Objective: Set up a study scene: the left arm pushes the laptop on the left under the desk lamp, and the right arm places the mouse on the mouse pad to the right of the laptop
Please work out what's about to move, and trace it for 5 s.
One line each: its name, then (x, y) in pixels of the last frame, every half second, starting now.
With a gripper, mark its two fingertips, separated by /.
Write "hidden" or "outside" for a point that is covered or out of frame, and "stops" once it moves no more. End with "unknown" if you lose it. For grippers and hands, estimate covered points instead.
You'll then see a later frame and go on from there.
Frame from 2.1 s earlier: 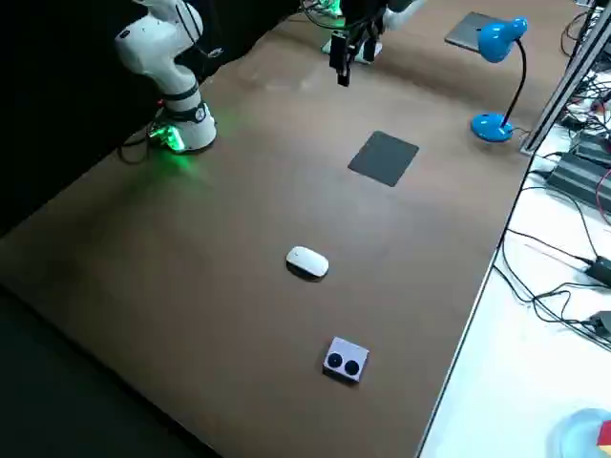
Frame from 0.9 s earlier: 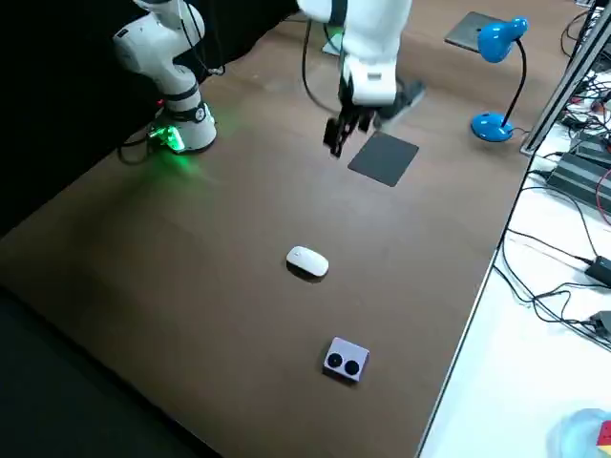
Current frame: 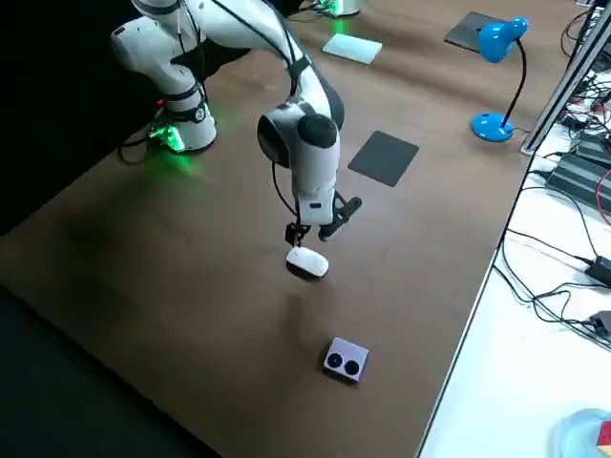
white computer mouse: (307, 261) (307, 261) (308, 262) (308, 262) (308, 262) (332, 242) (359, 218) (380, 182) (393, 160) stops
closed silver laptop: (479, 33) (479, 33) (479, 33) (479, 33) (479, 33) (479, 33) (479, 33) (473, 39) (467, 45) (459, 51) (452, 58)
left gripper: (295, 247)/(319, 228) (291, 267)/(315, 246) (292, 272)/(313, 251) (294, 272)/(312, 252) (297, 273)/(311, 253) (320, 251)/(335, 232) (347, 226)/(363, 208) (370, 190)/(383, 173) (382, 168)/(395, 151) stops
right gripper: outside outside outside outside (481, 9)/(500, 14) (481, 11)/(500, 17) (481, 14)/(500, 20) (478, 19)/(497, 25) (472, 24)/(491, 30) (464, 31)/(484, 36) (456, 37)/(476, 43)

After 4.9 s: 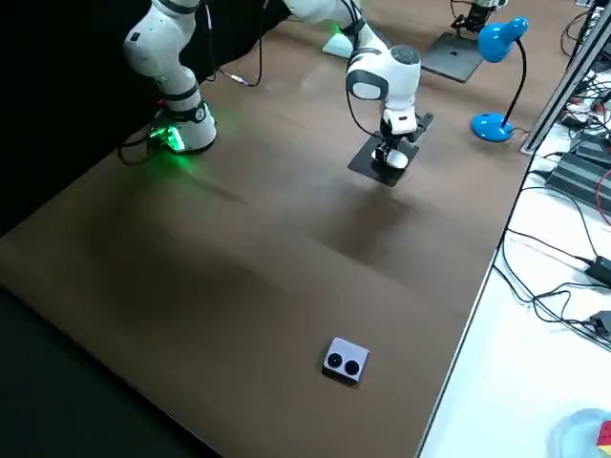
closed silver laptop: (453, 56) (446, 64) (438, 73) (430, 83) (423, 90) (416, 98) (411, 103) stops
left gripper: (381, 165)/(392, 149) (379, 169)/(393, 149) (385, 159)/(402, 138) (389, 144)/(408, 123) (371, 122)/(392, 100) (353, 100)/(376, 77) (342, 87)/(367, 63) stops
right gripper: (458, 35)/(478, 41) (450, 42)/(471, 49) (442, 51)/(463, 58) (434, 59)/(454, 66) (428, 65)/(449, 72) (423, 71)/(443, 78) (420, 75)/(441, 81) (421, 75)/(442, 81) (434, 57)/(455, 64) (457, 23)/(477, 33) outside

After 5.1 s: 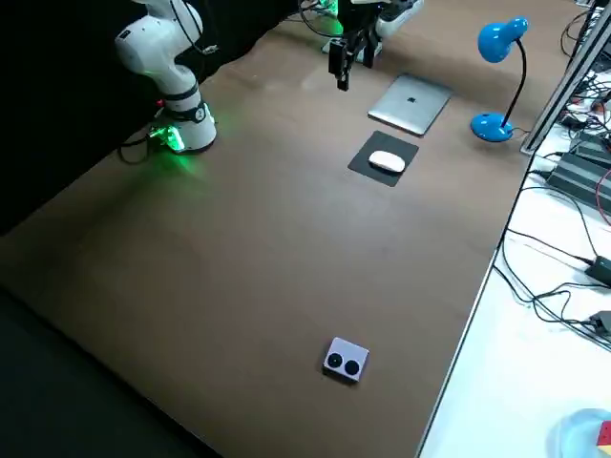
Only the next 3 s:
left gripper: (343, 90)/(368, 66) (341, 86)/(367, 62) (339, 83)/(366, 59) (333, 64)/(362, 40) (331, 57)/(361, 33) stops

